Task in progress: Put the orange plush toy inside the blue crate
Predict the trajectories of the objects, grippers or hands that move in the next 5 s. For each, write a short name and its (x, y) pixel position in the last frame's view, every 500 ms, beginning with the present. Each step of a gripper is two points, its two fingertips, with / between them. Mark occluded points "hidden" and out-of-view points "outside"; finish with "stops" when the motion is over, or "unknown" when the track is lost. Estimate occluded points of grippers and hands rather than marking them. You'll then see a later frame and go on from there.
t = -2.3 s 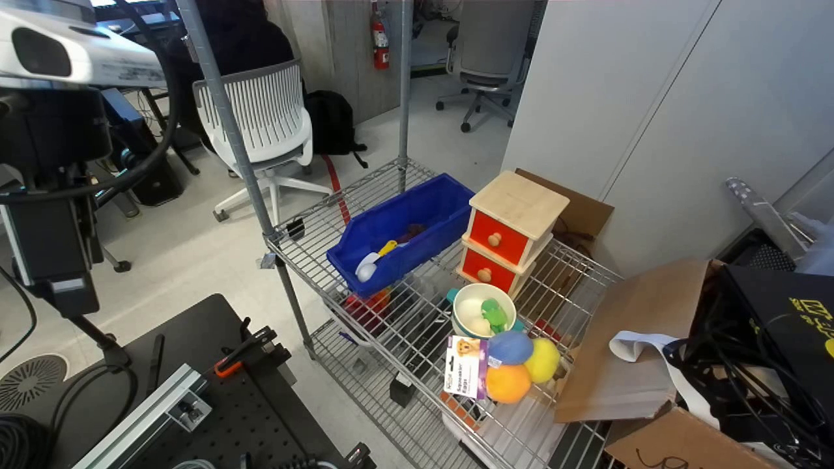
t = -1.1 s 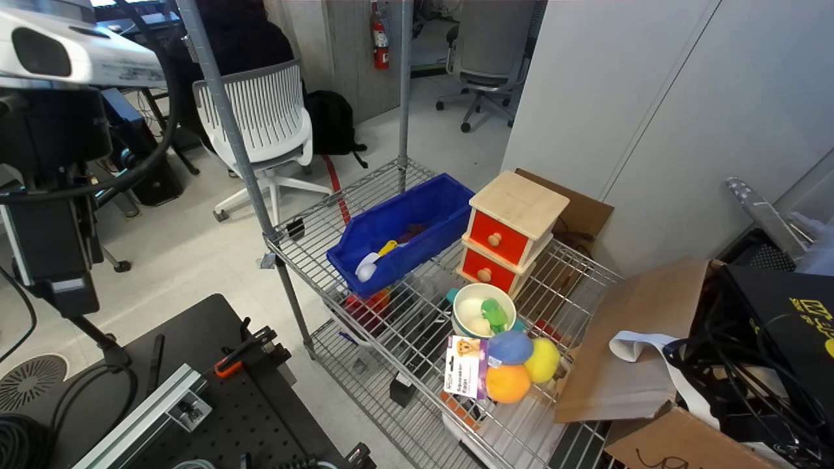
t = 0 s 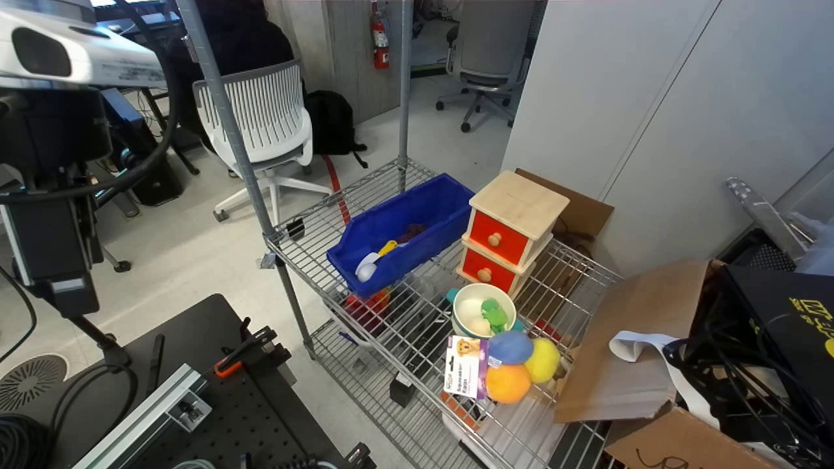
gripper: (81, 310)/(88, 265) (81, 310)/(88, 265) (81, 310)/(88, 265) (81, 310)/(88, 265) (81, 310)/(88, 265) (81, 310)/(88, 265) (81, 310)/(88, 265) (81, 310)/(88, 265) (82, 312)/(89, 266) (117, 301)/(113, 258) (206, 277)/(190, 236)

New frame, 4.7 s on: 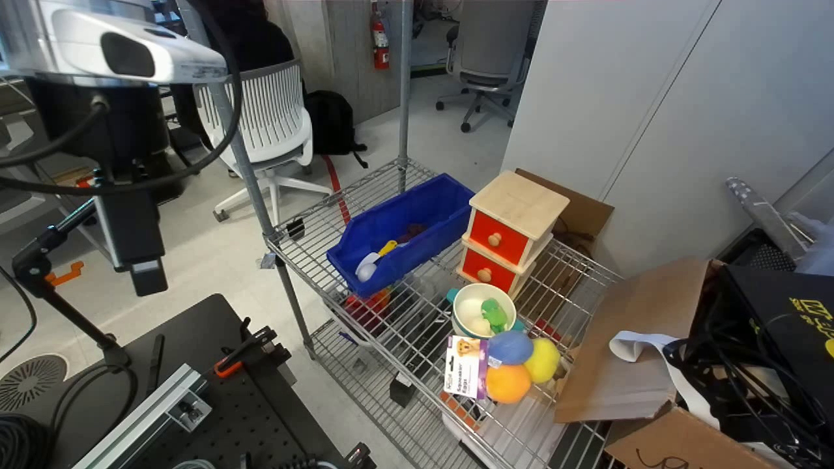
gripper: (151, 290)/(141, 249) (222, 275)/(204, 234) (246, 268)/(216, 226) (249, 262)/(214, 222) (247, 263)/(210, 223) (243, 265)/(205, 224) (263, 257)/(227, 219) (296, 238)/(255, 204) (294, 248)/(252, 213) (293, 255)/(252, 219) (288, 267)/(250, 228)

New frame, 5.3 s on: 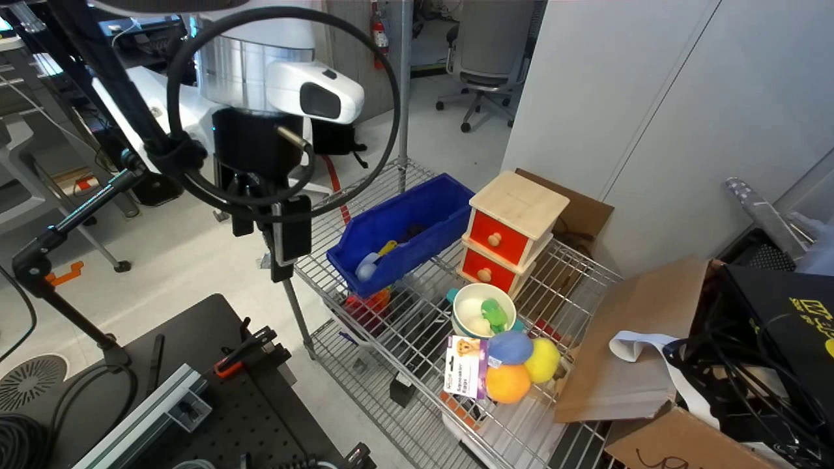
gripper: (281, 277)/(245, 236) (275, 301)/(239, 260) (284, 313)/(246, 275) (287, 313)/(247, 277) (280, 318)/(239, 281) (279, 319)/(237, 281) (279, 319)/(237, 281) (298, 305)/(247, 273) (321, 284)/(260, 261) (321, 271)/(262, 244) (341, 261)/(286, 237)

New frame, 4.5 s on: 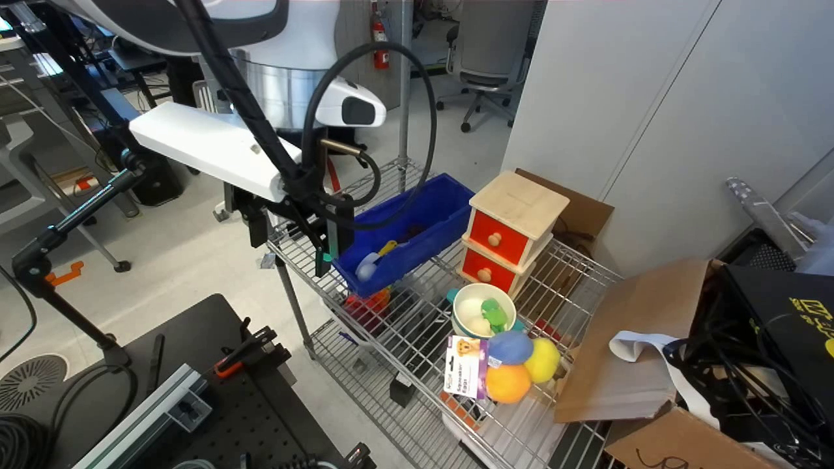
gripper: (320, 272)/(262, 246) (341, 260)/(286, 237) (333, 272)/(279, 246) (339, 271)/(286, 245) (383, 255)/(337, 229) (427, 268)/(384, 240) (472, 288)/(430, 256) (465, 290)/(423, 257) (465, 291)/(423, 259) (479, 300)/(441, 266) (490, 317)/(456, 281)

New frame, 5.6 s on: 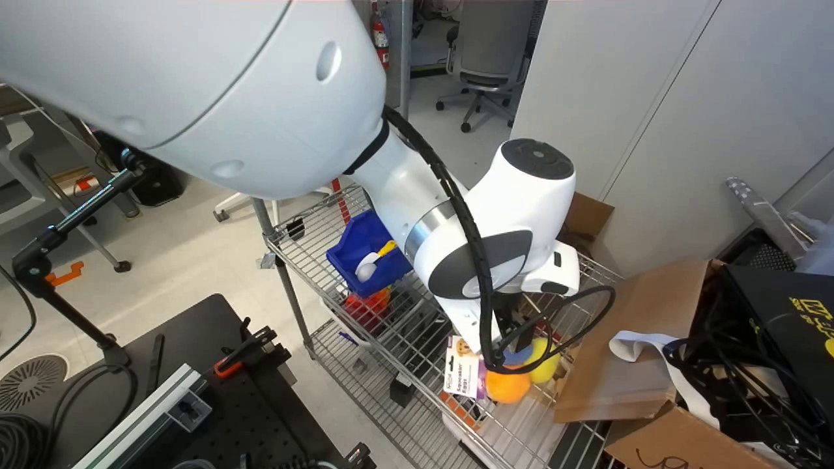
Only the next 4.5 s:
pack of orange, blue and yellow plush balls: (502, 366) (502, 366) (502, 366) (502, 366) (501, 367) (503, 367) (513, 363) (521, 335) (512, 295) (481, 275)
gripper: (502, 345)/(470, 305) (510, 353)/(479, 312) (513, 363)/(484, 321) (516, 363)/(488, 322) (516, 366)/(488, 325) (507, 364)/(492, 342) (511, 356)/(506, 349) (518, 326)/(513, 319) (508, 281)/(503, 275) (476, 260)/(471, 253)

